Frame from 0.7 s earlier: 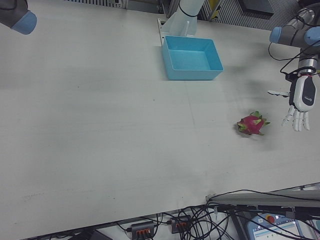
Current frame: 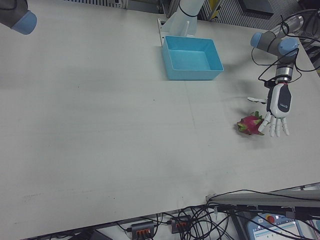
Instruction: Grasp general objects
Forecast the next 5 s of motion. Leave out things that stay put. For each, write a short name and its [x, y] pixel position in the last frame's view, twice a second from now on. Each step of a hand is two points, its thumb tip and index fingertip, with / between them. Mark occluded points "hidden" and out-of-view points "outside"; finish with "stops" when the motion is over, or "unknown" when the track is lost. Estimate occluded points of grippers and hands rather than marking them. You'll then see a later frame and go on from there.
pink dragon fruit: [252, 124] [252, 124] [252, 124] [252, 124] [252, 124] [252, 125] [253, 124] [253, 124] [252, 120] [250, 109] [247, 99]
white robot hand: [248, 98]/[259, 131] [246, 102]/[257, 134] [244, 104]/[255, 136] [243, 106]/[254, 138] [242, 108]/[253, 140] [242, 110]/[253, 142] [242, 111]/[252, 140] [242, 112]/[252, 135] [241, 110]/[251, 129] [240, 100]/[248, 118] [239, 90]/[246, 107]

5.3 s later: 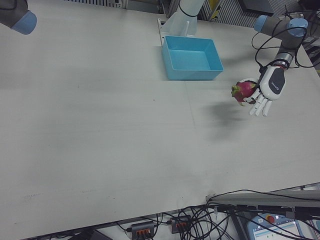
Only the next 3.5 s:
pink dragon fruit: [246, 91] [233, 74] [229, 62] [224, 50] [216, 40] [211, 38] [207, 37] [190, 50]
white robot hand: [238, 83]/[244, 99] [229, 65]/[230, 80] [227, 54]/[225, 69] [223, 42]/[218, 58] [216, 30]/[209, 47] [213, 24]/[205, 46] [210, 18]/[200, 44] [216, 21]/[199, 52]

